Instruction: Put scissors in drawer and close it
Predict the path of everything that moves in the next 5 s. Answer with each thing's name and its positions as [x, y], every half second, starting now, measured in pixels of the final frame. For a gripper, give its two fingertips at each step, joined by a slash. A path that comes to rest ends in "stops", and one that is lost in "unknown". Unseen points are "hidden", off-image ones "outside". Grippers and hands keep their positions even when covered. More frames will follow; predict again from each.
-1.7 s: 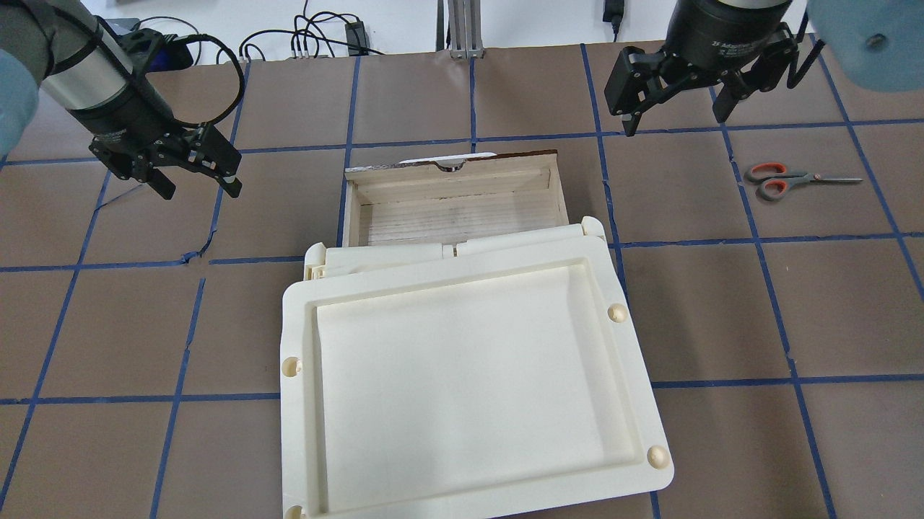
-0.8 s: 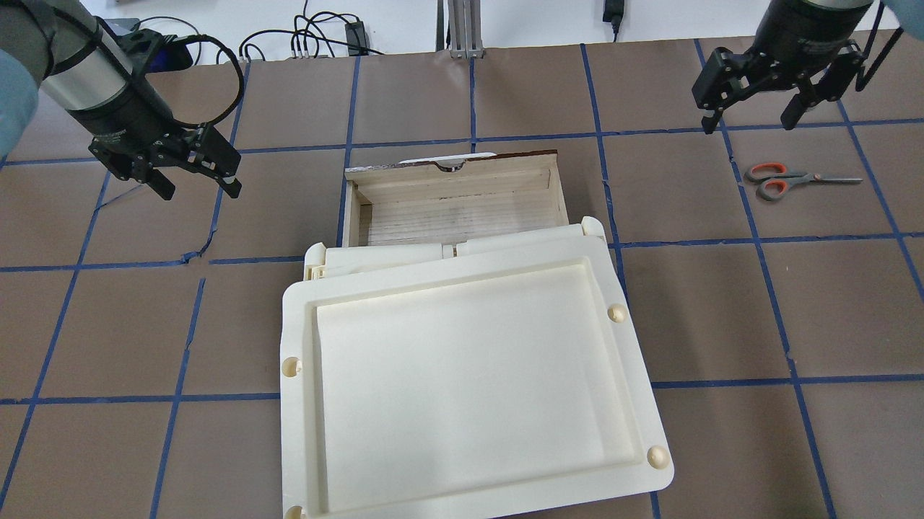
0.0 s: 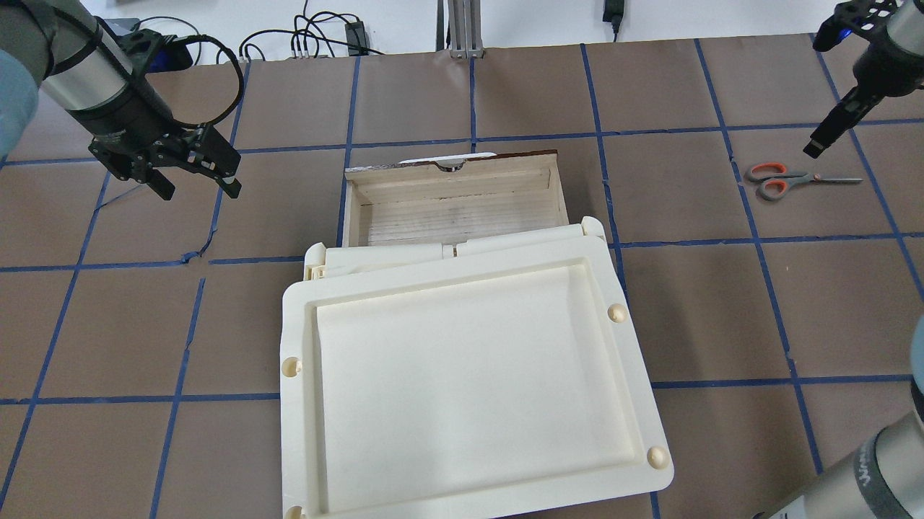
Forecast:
orange-handled scissors: [795, 179] [795, 179] [795, 179] [795, 179] [795, 179] [795, 179] [798, 167] [784, 130] [701, 97] [566, 119] [468, 143]
robot's right gripper: [814, 149]/[846, 120] [825, 164]/[829, 124] [817, 183]/[807, 142] [815, 195]/[803, 155] [815, 196]/[804, 158] [812, 191]/[804, 164] [814, 179]/[812, 165] [812, 136]/[811, 122] [720, 97]/[723, 81] [575, 108]/[578, 90] [477, 161]/[479, 143]

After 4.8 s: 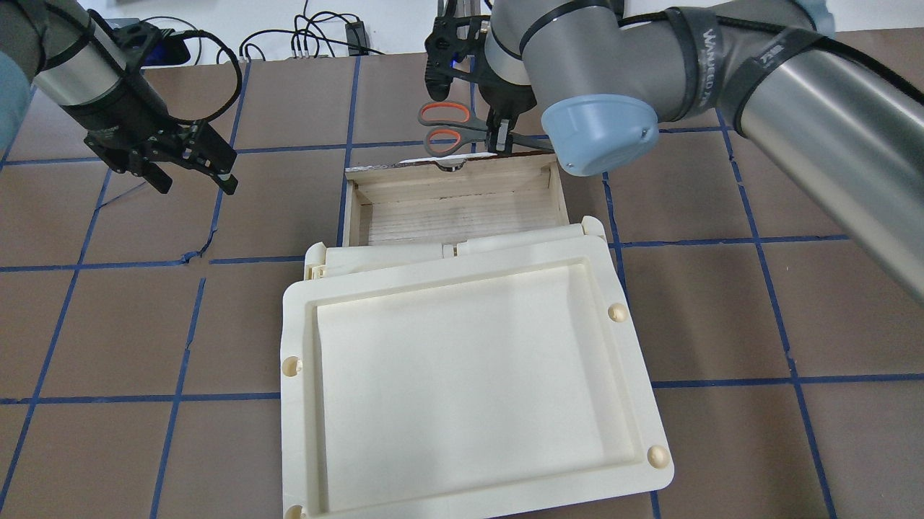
orange-handled scissors: [474, 134] [456, 164] [438, 194] [428, 213] [426, 220] [426, 223] [427, 227] stops
robot's left gripper: [172, 189]/[232, 189] [140, 182]/[205, 184] [157, 184]/[224, 176] [151, 168]/[218, 159] [150, 161]/[217, 151] [150, 160]/[217, 150] [154, 159]/[219, 152] [160, 158]/[224, 150] [171, 123]/[231, 114] [223, 125]/[276, 115] [266, 142]/[312, 127]
robot's right gripper: [496, 143]/[498, 125] [460, 191]/[462, 174] [451, 210]/[452, 193] [449, 221]/[450, 205] [446, 230]/[446, 215] [448, 233]/[448, 218] [449, 237]/[449, 221] [444, 236]/[446, 205] [467, 177]/[478, 124] [569, 142]/[598, 95] [655, 137]/[712, 109]

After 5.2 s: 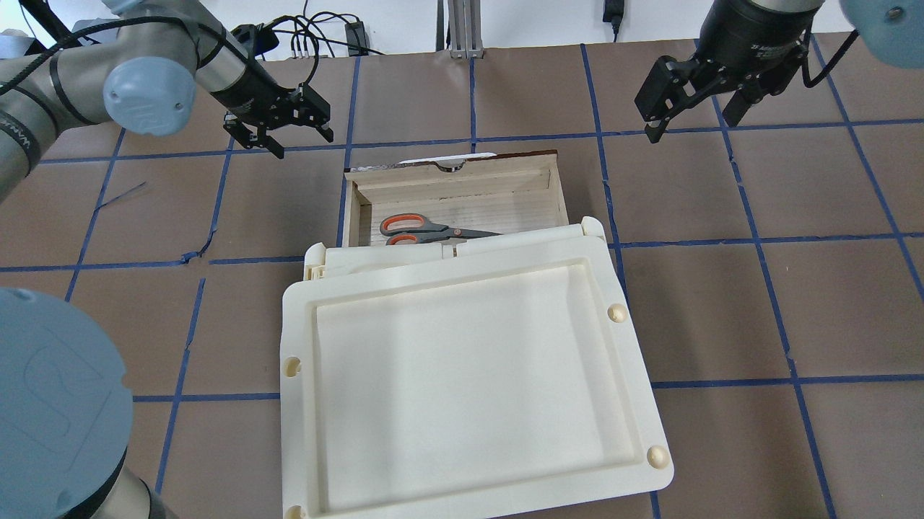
orange-handled scissors: [430, 232] [430, 232] [430, 232] [430, 232] [427, 234] [423, 237] [420, 241] [419, 247] hidden hidden hidden
wooden drawer with white handle: [455, 203] [455, 203] [455, 203] [455, 203] [452, 206] [450, 209] [450, 214] [450, 221] [451, 232] [452, 244] [453, 254]
robot's left gripper: [283, 152]/[328, 136] [311, 161]/[354, 141] [320, 178]/[362, 155] [322, 189]/[365, 165] [325, 202]/[369, 175] [326, 207]/[371, 180] [324, 211]/[370, 183] [321, 218]/[368, 189] [319, 227]/[368, 197] [317, 238]/[367, 209] [317, 249]/[368, 219]
robot's right gripper: [654, 136]/[725, 120] [652, 145]/[732, 135] [656, 132]/[735, 127] [660, 137]/[738, 134] [650, 126]/[728, 123] [644, 117]/[721, 115] [647, 120]/[724, 117] [652, 122]/[729, 118] stops

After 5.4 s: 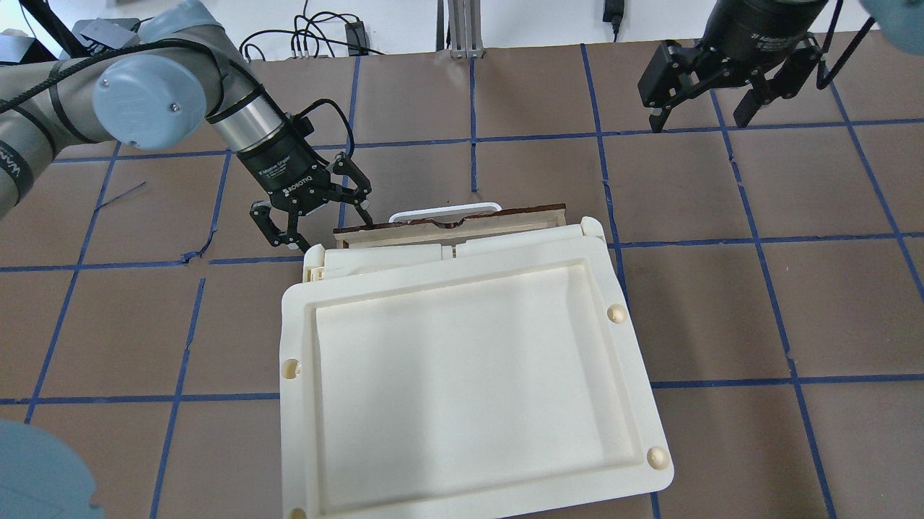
wooden drawer with white handle: [453, 259] [453, 261] [453, 261] [453, 262] [454, 266] [454, 270] [455, 277] [456, 287] hidden hidden hidden
robot's left gripper: [317, 256]/[369, 226] [317, 244]/[368, 214] [321, 232]/[370, 204] [322, 253]/[372, 225] [321, 261]/[372, 232] [320, 266]/[371, 237] [320, 272]/[372, 243] [316, 285]/[370, 255] [315, 292]/[369, 261] [314, 294]/[369, 264] [316, 301]/[371, 270]

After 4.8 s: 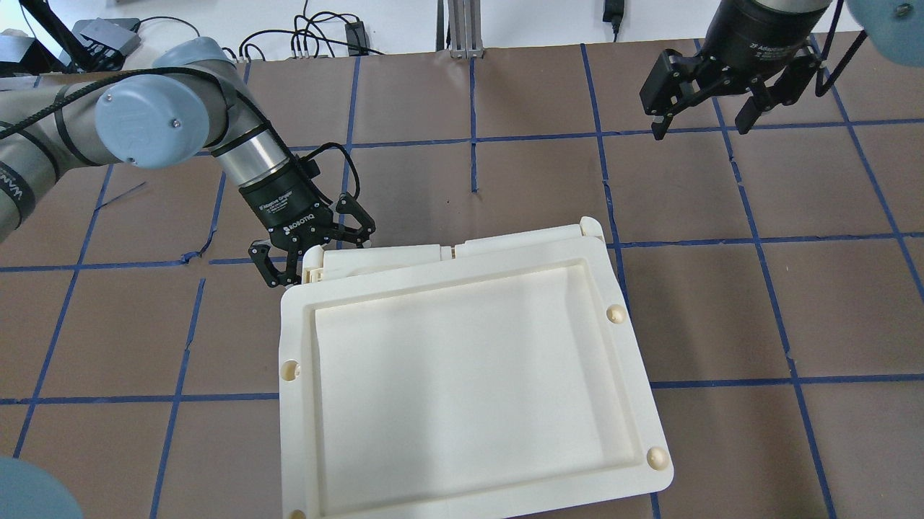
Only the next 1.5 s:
robot's left gripper: [315, 300]/[371, 269] [315, 287]/[369, 257] [278, 208]/[333, 189] [208, 172]/[269, 157]

